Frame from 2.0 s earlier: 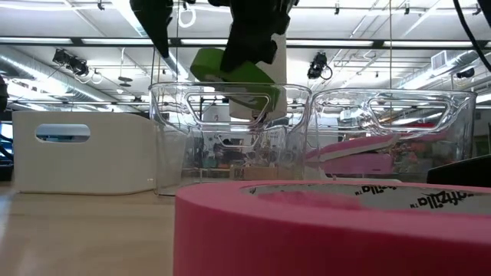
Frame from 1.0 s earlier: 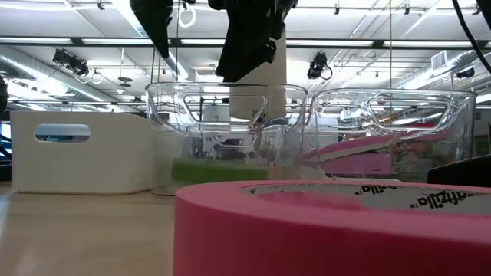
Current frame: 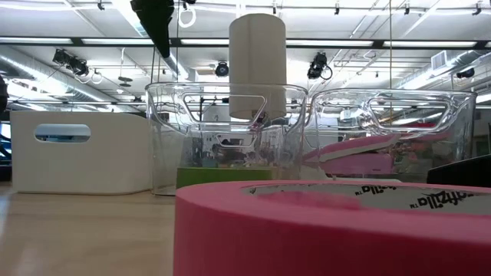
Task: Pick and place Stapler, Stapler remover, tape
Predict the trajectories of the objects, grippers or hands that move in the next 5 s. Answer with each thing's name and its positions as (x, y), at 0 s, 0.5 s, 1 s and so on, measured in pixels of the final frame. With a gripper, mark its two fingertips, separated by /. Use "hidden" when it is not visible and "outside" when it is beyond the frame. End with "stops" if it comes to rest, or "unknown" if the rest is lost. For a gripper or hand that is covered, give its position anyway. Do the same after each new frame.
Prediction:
black stapler: (472, 178) (472, 178) (475, 178) (480, 178) (485, 179) (430, 60) (373, 5) (351, 36) (350, 67) (356, 97) (363, 117)
robot's left gripper: (167, 56)/(168, 56) (165, 57)/(168, 55) (166, 56)/(168, 54) (167, 56)/(169, 53) (169, 55)/(171, 53) (171, 55)/(174, 52) (171, 54)/(174, 51) (171, 52)/(173, 49) (171, 52)/(173, 49) (173, 52)/(176, 48) (175, 51)/(177, 48)
robot's right gripper: outside outside outside outside outside outside outside (374, 33)/(371, 38) (374, 63)/(373, 68) (382, 94)/(381, 99) (380, 105)/(380, 111)

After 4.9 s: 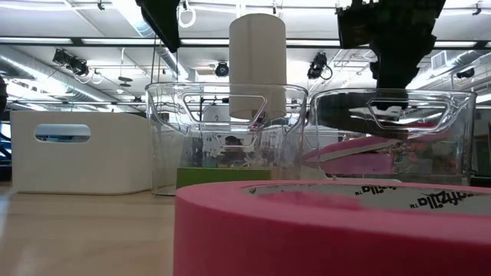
black stapler: (362, 114) (364, 126) (363, 146) (362, 166) stops
robot's left gripper: (175, 51)/(177, 48) (176, 51)/(178, 47) (176, 51)/(178, 47) (177, 50)/(180, 47) (169, 43)/(170, 28) (30, 14)/outside outside outside outside outside (22, 153)/(15, 147)
robot's right gripper: (380, 104)/(380, 110) (387, 118)/(386, 123) (383, 117)/(382, 124) (378, 118)/(377, 123) (369, 87)/(368, 92) (369, 88)/(369, 92) (363, 85)/(362, 89) (361, 86)/(360, 90) (358, 84)/(357, 88) (353, 84)/(352, 88) (353, 84)/(352, 88)

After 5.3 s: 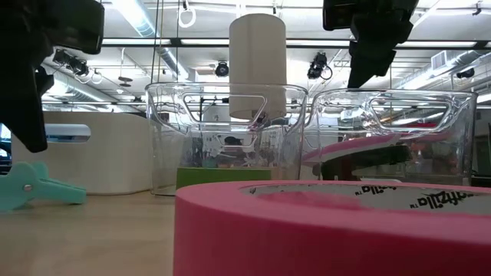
teal staple remover: (33, 189) (36, 187) (37, 182) (36, 157) (71, 102) (93, 86) (94, 106) hidden hidden hidden hidden
white plastic bin: (86, 153) (93, 153) (96, 153) (87, 153) (87, 153) (87, 153) (87, 153) (87, 153) (102, 153) stops
robot's left gripper: (40, 151)/(35, 145) (34, 188)/(26, 190) (31, 189)/(29, 189) (29, 168)/(25, 167) (80, 95)/(78, 94) (84, 74)/(85, 76) (77, 114)/(77, 116) (87, 137)/(88, 140) (125, 157)/(126, 159) (129, 156)/(130, 158) (129, 150)/(131, 153)
robot's right gripper: (353, 84)/(353, 87) (350, 82)/(350, 86) (347, 81)/(347, 85) (345, 80)/(344, 84) (345, 80)/(344, 84) (341, 81)/(341, 84) (342, 81)/(341, 84) (341, 80)/(341, 84) (341, 80)/(341, 84) (336, 81)/(336, 84) (335, 80)/(335, 84)

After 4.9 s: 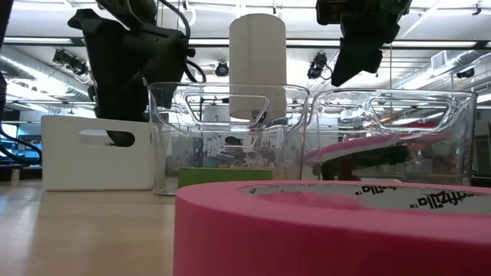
white plastic bin: (101, 153) (110, 154) (108, 154) (96, 153) (86, 153) stops
clear plastic bin: (229, 139) (233, 139) (239, 140) stops
robot's left gripper: (127, 151)/(129, 154) (147, 155)/(148, 157) (148, 162)/(149, 164) (147, 162)/(148, 165) (126, 144)/(127, 152) (123, 94)/(121, 94) outside outside outside outside outside

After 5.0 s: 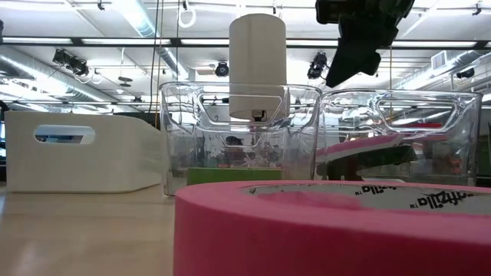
green tape roll: hidden hidden hidden hidden (130, 9) (158, 34) (203, 75) (239, 115) (239, 152) (239, 159) (239, 159)
robot's left gripper: outside outside outside outside (82, 37)/(73, 35) (206, 62)/(205, 63) (245, 95)/(248, 93) (231, 125)/(234, 123) (231, 125)/(240, 119) (212, 78)/(217, 62) outside
robot's right gripper: (330, 82)/(330, 85) (328, 80)/(328, 83) (327, 80)/(328, 83) (327, 80)/(328, 83) (327, 79)/(327, 83) (331, 77)/(331, 80) (337, 73)/(337, 77) stops

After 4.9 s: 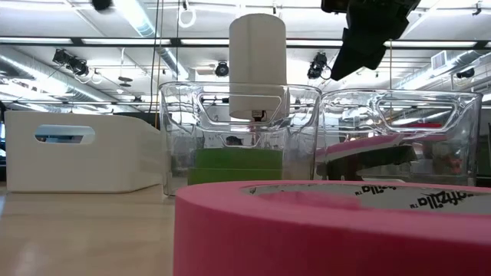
pink staple remover: hidden hidden hidden hidden hidden hidden hidden hidden hidden (120, 56) (104, 93)
robot's left gripper: (105, 12)/outside outside outside outside outside outside (27, 113)/(5, 113) outside (148, 22)/(145, 23) (107, 59)/(106, 60) (96, 94)/(96, 97)
robot's right gripper: (335, 74)/(335, 78) (330, 69)/(330, 73) (329, 69)/(328, 73) (325, 68)/(325, 71) (324, 66)/(324, 70) stops

